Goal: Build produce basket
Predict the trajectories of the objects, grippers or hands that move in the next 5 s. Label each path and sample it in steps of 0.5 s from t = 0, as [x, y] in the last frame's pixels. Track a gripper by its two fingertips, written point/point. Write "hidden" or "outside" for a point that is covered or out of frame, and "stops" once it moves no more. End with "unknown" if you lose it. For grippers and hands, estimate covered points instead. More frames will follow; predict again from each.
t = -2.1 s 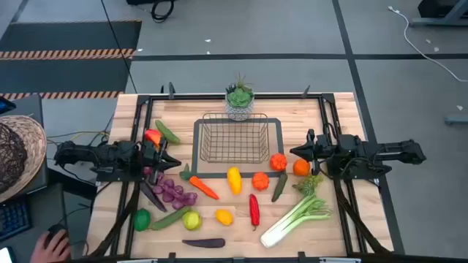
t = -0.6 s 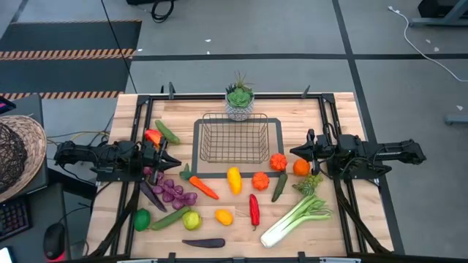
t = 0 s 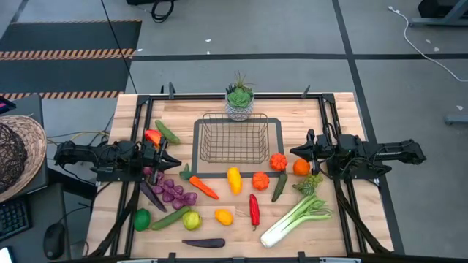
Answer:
purple onion string: [170, 188] [172, 186] [176, 182] [179, 178] stops
robot's left gripper: [181, 163]/[181, 165] [177, 146]/[177, 148] [194, 136]/[194, 137] [201, 126]/[201, 127] [201, 125]/[201, 126] [201, 125]/[201, 127] [186, 134]/[187, 139] [170, 147]/[174, 159] [171, 164]/[170, 175] [168, 173]/[167, 182] [170, 175]/[168, 183]
robot's right gripper: [290, 150]/[290, 150] [290, 150]/[290, 150] [290, 150]/[290, 150] [290, 150]/[290, 150] [294, 140]/[294, 139] [286, 126]/[286, 126] [258, 125]/[258, 124] [254, 123]/[254, 123] [256, 133]/[256, 133] [253, 130]/[252, 130] [249, 149]/[250, 139]

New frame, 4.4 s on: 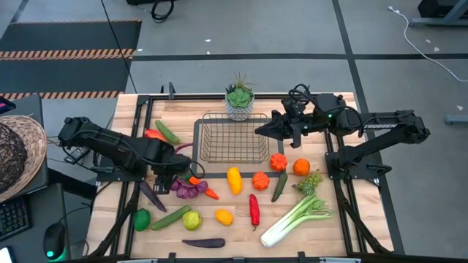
purple onion string: [180, 178] [180, 178] [180, 178] [180, 178] [179, 178] [181, 178] [199, 165] [217, 153] [229, 146] [232, 146] [234, 146]
robot's left gripper: [168, 172]/[167, 182] [169, 175]/[167, 183] [167, 168]/[162, 178] [174, 169]/[169, 178] [173, 170]/[170, 178] [171, 177]/[169, 180] [173, 173]/[172, 175] [196, 157]/[195, 159] [224, 150]/[224, 152] [228, 140]/[229, 143] [224, 137]/[226, 147]
robot's right gripper: [255, 131]/[255, 130] [248, 146]/[249, 138] [249, 155]/[252, 142] [250, 157]/[253, 143] [250, 156]/[253, 143] [250, 156]/[253, 143] [249, 154]/[253, 142] [250, 155]/[253, 143] [264, 152]/[266, 141] [271, 148]/[273, 137] [271, 149]/[273, 138]

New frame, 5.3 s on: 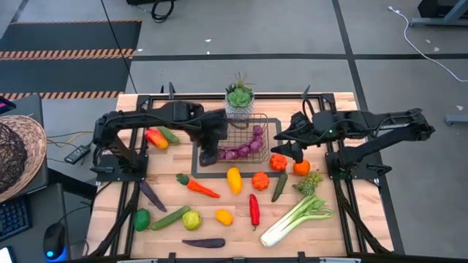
orange carrot: [197, 186] [197, 186] [197, 186] [197, 186] [197, 186] [211, 164] [224, 141] [233, 133] [233, 141] stops
robot's left gripper: [214, 147]/[215, 158] [203, 181]/[201, 191] [200, 184]/[198, 194] [198, 181]/[195, 193] [196, 185]/[194, 190] [193, 185]/[191, 192] [221, 139]/[221, 146] [227, 122]/[229, 132] [212, 133]/[216, 147] [205, 149]/[208, 164] [196, 160]/[201, 172]
robot's right gripper: [270, 150]/[273, 139] [266, 155]/[269, 144] [266, 156]/[269, 145] [266, 157]/[270, 146] [266, 157]/[270, 146] [266, 157]/[270, 147] [270, 162]/[273, 152] [268, 158]/[273, 148] [269, 158]/[274, 149] [273, 160]/[279, 151] [280, 182]/[293, 177]

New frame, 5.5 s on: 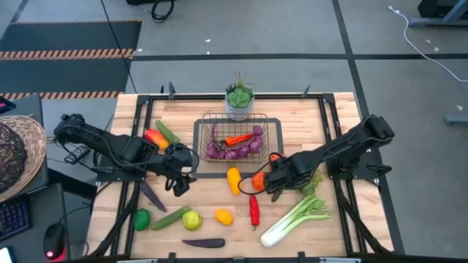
small dark green cucumber: [279, 187] [279, 187] [283, 188] [283, 188] [283, 188] [283, 188] [283, 188] [284, 187] [280, 180] [259, 152] [244, 136]
robot's left gripper: [192, 166]/[196, 180] [187, 170]/[191, 184] [187, 166]/[192, 179] [189, 156]/[197, 167] [196, 155]/[204, 164] [196, 155]/[204, 164] [196, 159]/[204, 168] stops
robot's right gripper: [275, 189]/[289, 184] [276, 190]/[288, 186] [280, 191]/[288, 187] [289, 179]/[291, 178] [280, 160]/[280, 160] [280, 176]/[287, 171] [277, 187]/[287, 181] [277, 188]/[283, 184] [275, 180]/[278, 178] [251, 141]/[254, 138] [243, 137]/[250, 131]

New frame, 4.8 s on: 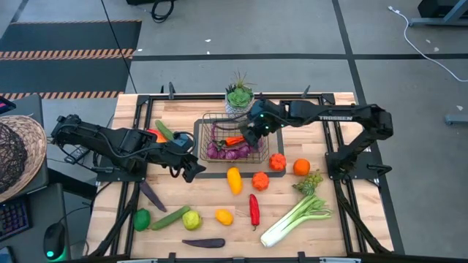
small dark green cucumber: [246, 136] [240, 136] [234, 136] [227, 137] stops
green grape bunch: [309, 183] [309, 183] [309, 183] [309, 183] [309, 183] [309, 183] [307, 184] [287, 183] [266, 148] [255, 140] [254, 150]
robot's right gripper: [244, 137]/[248, 133] [253, 142]/[261, 134] [272, 163]/[280, 153] [288, 188]/[301, 182] [302, 190]/[315, 183] [302, 189]/[314, 184] [302, 191]/[307, 188] [290, 184]/[291, 184] [265, 142]/[266, 141] [246, 127]/[248, 126] [249, 139]/[258, 133]

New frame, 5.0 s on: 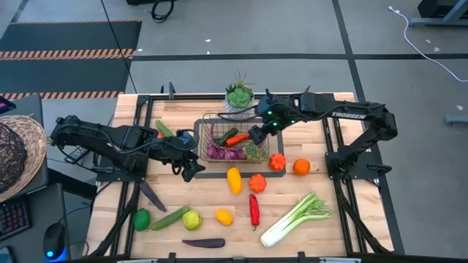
green grape bunch: [254, 150] [254, 150] [235, 145] [229, 142] stops
celery bunch: [295, 219] [295, 219] [295, 219] [295, 219] [295, 219] [295, 219] [295, 219] [293, 219] [293, 219] [290, 219] [283, 203]
robot's left gripper: [199, 158]/[205, 168] [200, 153]/[206, 163] [200, 155]/[206, 165] [200, 155]/[206, 166] [200, 155]/[206, 165] [198, 164]/[204, 175] [193, 180]/[201, 188] [192, 200]/[202, 207] [198, 202]/[207, 209] [204, 201]/[213, 208] [212, 177]/[218, 185]
robot's right gripper: [249, 139]/[258, 133] [256, 153]/[265, 146] [226, 157]/[233, 152] [263, 156]/[271, 150] [281, 187]/[286, 177] [291, 228]/[288, 211] [289, 231]/[285, 211] [288, 242]/[281, 222] [287, 233]/[281, 214] [281, 227]/[278, 217] [275, 209]/[274, 204]

